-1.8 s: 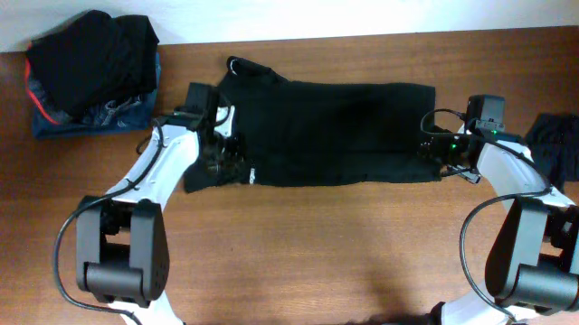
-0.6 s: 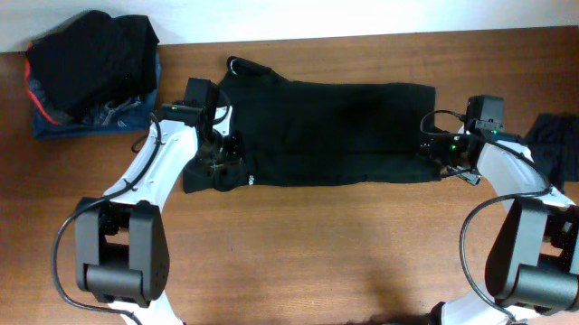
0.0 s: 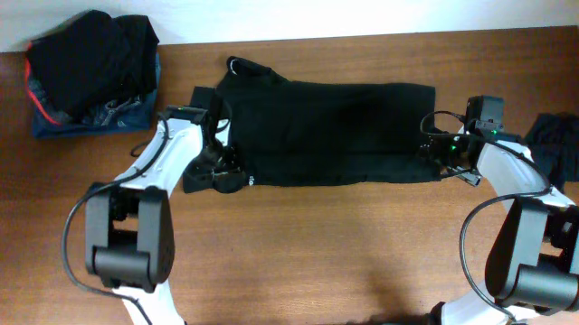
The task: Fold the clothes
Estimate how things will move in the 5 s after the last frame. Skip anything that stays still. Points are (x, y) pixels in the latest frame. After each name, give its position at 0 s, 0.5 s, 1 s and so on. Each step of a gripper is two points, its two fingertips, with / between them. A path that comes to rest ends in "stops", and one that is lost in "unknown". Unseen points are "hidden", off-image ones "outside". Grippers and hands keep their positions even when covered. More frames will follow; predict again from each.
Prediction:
robot's left gripper: (218, 178)/(243, 173) (218, 185)/(238, 182) (225, 170)/(236, 168) (231, 133)/(240, 131) (227, 122)/(235, 121) (209, 120)/(247, 117) (191, 155)/(234, 153) (205, 197)/(232, 196) (200, 192)/(227, 192) (186, 199)/(214, 197) (186, 199)/(214, 197)
robot's right gripper: (424, 150)/(459, 170) (424, 150)/(459, 170) (424, 150)/(459, 170) (424, 150)/(459, 170) (424, 151)/(459, 171) (424, 151)/(459, 170) (348, 143)/(385, 142) (335, 166)/(335, 166) (334, 173)/(334, 173) (332, 173)/(332, 174) (337, 149)/(340, 150)

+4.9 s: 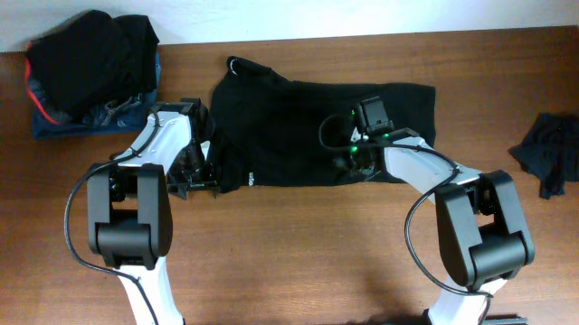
robot's left gripper: (186, 199)/(214, 197) (187, 199)/(213, 197) (204, 167)/(231, 167) (228, 172)/(254, 175) (228, 173)/(254, 175) (244, 172)/(269, 178) (263, 183)/(287, 184) (261, 181)/(285, 180) (264, 168)/(287, 168) (251, 167)/(275, 166) (257, 169)/(280, 167)
robot's right gripper: (336, 159)/(338, 160) (353, 130)/(355, 131) (407, 146)/(415, 149) (398, 170)/(405, 172) (397, 138)/(406, 140) (414, 135)/(431, 139) (393, 110)/(424, 121) (375, 124)/(407, 133) (339, 158)/(370, 165) stops

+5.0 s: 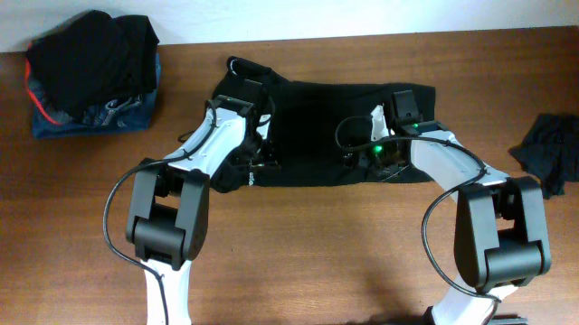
robot's left gripper: (257, 169)/(280, 167) (254, 161)/(277, 158) (221, 169)/(245, 167) (205, 170)/(230, 172) (178, 163)/(203, 167) (234, 155)/(259, 156) (254, 162)/(254, 162) (257, 172)/(257, 172) (257, 168)/(257, 168) (254, 159)/(254, 159) (251, 137)/(251, 137)
robot's right gripper: (339, 158)/(371, 165) (341, 160)/(373, 167) (379, 163)/(414, 176) (384, 162)/(420, 174) stops

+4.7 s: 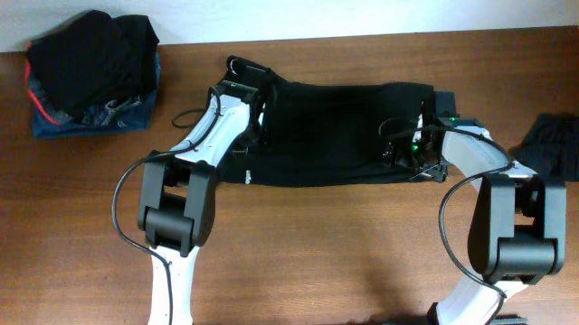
robot's left gripper: (253, 153)/(253, 153) (249, 135)/(249, 135) (229, 106)/(237, 107) (195, 107)/(233, 111) (220, 63)/(262, 67) (227, 53)/(267, 56) (238, 57)/(276, 61) (239, 75)/(274, 78) (239, 74)/(272, 77) (242, 79)/(274, 82) (244, 80)/(271, 82)
robot's right gripper: (386, 161)/(423, 173) (386, 161)/(423, 173) (386, 161)/(423, 173) (386, 160)/(422, 173) (403, 90)/(442, 102) (430, 49)/(468, 64) (414, 77)/(448, 91) (416, 71)/(450, 82) (410, 83)/(443, 94) (410, 78)/(439, 87) (410, 81)/(433, 89)

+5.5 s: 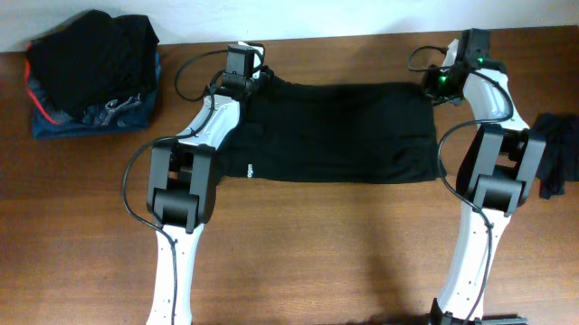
robot's left gripper: (254, 80)/(259, 80) (256, 71)/(258, 71) (243, 62)/(270, 64) (242, 60)/(265, 58) (240, 65)/(259, 58) (250, 65)/(260, 61) (259, 70)/(259, 70) (256, 72)/(256, 72) (253, 84)/(253, 84) (249, 97)/(249, 97) (225, 109)/(225, 109)
robot's right gripper: (425, 89)/(426, 90) (434, 89)/(434, 89) (429, 86)/(429, 86) (427, 85)/(427, 85) (424, 85)/(424, 85) (424, 85)/(424, 85) (424, 85)/(424, 85) (423, 92)/(423, 92) (426, 95)/(426, 95) (425, 109)/(425, 109) (434, 120)/(434, 120)

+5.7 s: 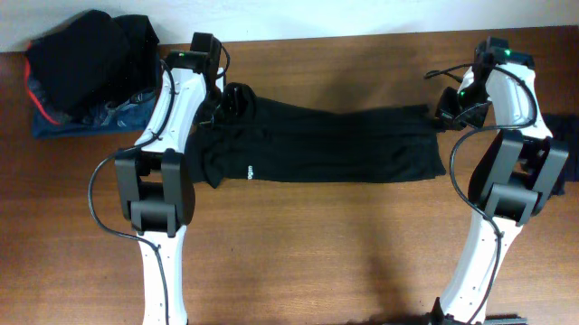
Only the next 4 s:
robot's left gripper: (224, 123)/(225, 123) (207, 110)/(231, 106) (227, 91)/(255, 86) (256, 85)/(283, 78) (248, 93)/(273, 80) (245, 91)/(268, 78) (248, 85)/(254, 82) (251, 92)/(251, 92) (244, 99)/(244, 99)
robot's right gripper: (441, 127)/(441, 127) (437, 115)/(456, 125) (414, 72)/(444, 95) (390, 85)/(425, 102) (400, 93)/(437, 108) (402, 100)/(441, 113) stops

